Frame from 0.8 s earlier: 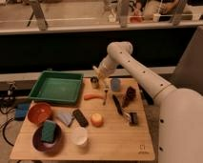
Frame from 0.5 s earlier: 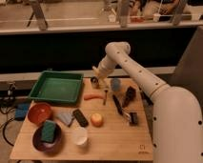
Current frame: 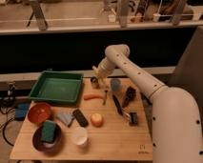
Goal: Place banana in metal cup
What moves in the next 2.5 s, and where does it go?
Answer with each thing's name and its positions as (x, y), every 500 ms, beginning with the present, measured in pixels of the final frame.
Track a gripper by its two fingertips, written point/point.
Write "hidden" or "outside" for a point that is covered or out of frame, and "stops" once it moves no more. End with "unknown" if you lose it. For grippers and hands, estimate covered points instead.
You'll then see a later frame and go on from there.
robot's right gripper: (99, 79)/(98, 79) (99, 79)/(98, 78) (98, 78)/(97, 78) (101, 80)/(91, 78) (103, 81)/(87, 78) (103, 81)/(86, 77)

